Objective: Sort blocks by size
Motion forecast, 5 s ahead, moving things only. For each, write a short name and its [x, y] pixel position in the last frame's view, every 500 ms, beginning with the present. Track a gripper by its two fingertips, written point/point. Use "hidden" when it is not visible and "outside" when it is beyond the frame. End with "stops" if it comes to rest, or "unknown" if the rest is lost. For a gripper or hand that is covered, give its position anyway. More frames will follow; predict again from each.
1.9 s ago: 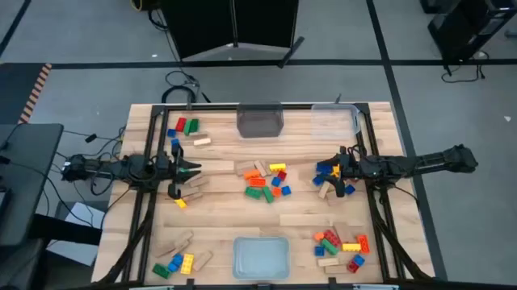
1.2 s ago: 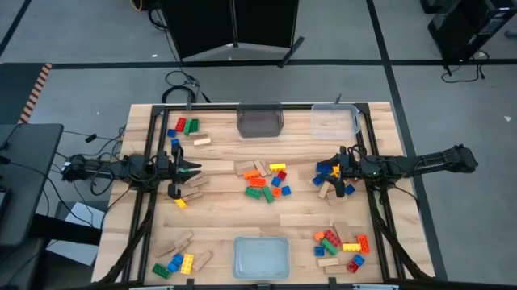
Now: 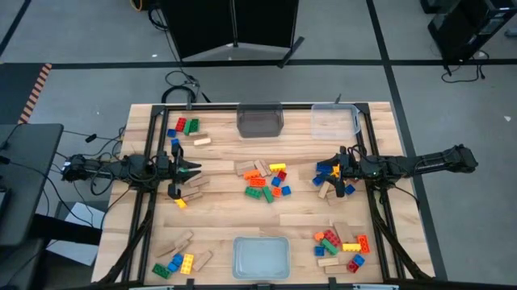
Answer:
robot's right gripper: [316, 175]/[318, 163] [316, 175]/[318, 163] [316, 175]/[318, 163] [316, 175]/[318, 163] [316, 175]/[318, 163] [315, 171]/[317, 160] [317, 158]/[320, 147] [320, 132]/[328, 123] [335, 145]/[350, 140] [331, 159]/[345, 157] [328, 157]/[341, 155]

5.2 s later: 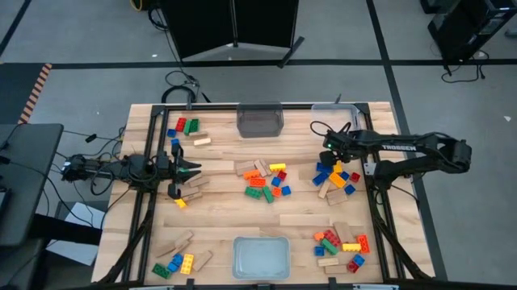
long yellow brick: [336, 165] [338, 166] [339, 167] [336, 145] [338, 130] [341, 120] [337, 124] [335, 126] [335, 126] hidden hidden
robot's right gripper: [331, 160]/[343, 157] [333, 165]/[343, 163] [333, 163]/[340, 161] [328, 142]/[335, 139] [339, 114]/[346, 112] [333, 120]/[340, 118] [331, 119]/[340, 117] [333, 115]/[343, 112] [333, 119]/[343, 117] [323, 138]/[331, 133] [291, 150]/[295, 139]

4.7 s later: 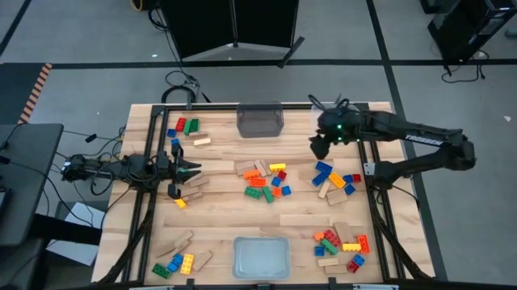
robot's right gripper: [308, 140]/[314, 132] [287, 163]/[289, 150] [292, 194]/[286, 182] [292, 199]/[287, 188] [290, 199]/[286, 187] [284, 200]/[282, 188] [283, 198]/[282, 191] [284, 190]/[285, 182] [262, 134]/[266, 127] [261, 124]/[264, 118] [262, 120]/[267, 112]

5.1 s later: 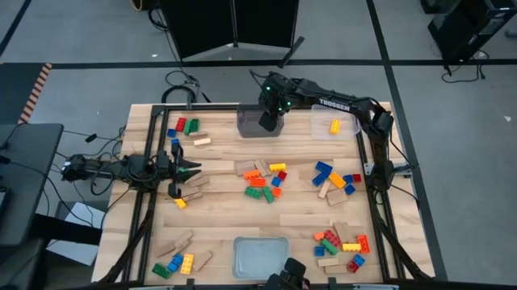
robot's left gripper: [201, 167]/[201, 172] [201, 167]/[201, 172] [198, 162]/[198, 167] [194, 154]/[193, 159] [207, 163]/[208, 168] [213, 188]/[214, 192] [199, 224]/[202, 227] [196, 232]/[199, 236] [197, 225]/[203, 231] [194, 227]/[200, 233] [186, 231]/[192, 238]
robot's right gripper: [263, 119]/[268, 111] [278, 124]/[279, 123] [298, 160]/[299, 159] [310, 176]/[310, 175] [311, 177]/[311, 177] [311, 178]/[312, 177] [314, 180]/[314, 179] [314, 181]/[314, 180] [314, 181]/[314, 180] [312, 180]/[312, 180] [306, 179]/[307, 179]

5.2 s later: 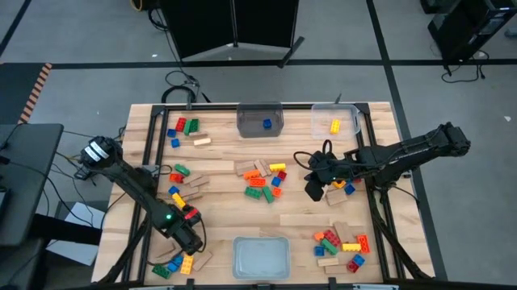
robot's left gripper: [184, 233]/[189, 240] [184, 234]/[187, 238] [189, 220]/[192, 224] [226, 216]/[230, 221] [256, 239]/[258, 245] [252, 236]/[257, 249] [238, 221]/[243, 233] [214, 203]/[220, 214] [190, 183]/[194, 193] [197, 183]/[199, 194] [199, 188]/[200, 199]
robot's right gripper: [304, 179]/[305, 179] [303, 179]/[303, 179] [303, 178]/[303, 177] [304, 178]/[304, 177] [304, 179]/[305, 179] [304, 179]/[305, 179] [304, 179]/[304, 178] [297, 173]/[297, 172] [288, 162]/[288, 162] [288, 158]/[289, 158] [288, 157]/[289, 156]

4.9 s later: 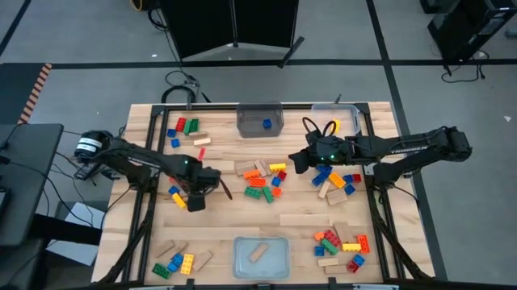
small blue brick: [174, 191] [169, 193] [164, 196] stops
robot's left gripper: [199, 188]/[200, 198] [201, 191]/[201, 200] [200, 195]/[201, 197] [212, 190]/[213, 193] [238, 197]/[239, 200] [260, 223]/[261, 227] [267, 244]/[268, 249] [265, 247]/[265, 251] [259, 250]/[260, 255] [259, 249]/[261, 254] [255, 232]/[256, 236]
robot's right gripper: [288, 157]/[289, 156] [289, 157]/[289, 157] [290, 158]/[290, 157] [290, 164]/[290, 163] [290, 168]/[290, 167] [293, 172]/[293, 172] [296, 175]/[296, 175] stops

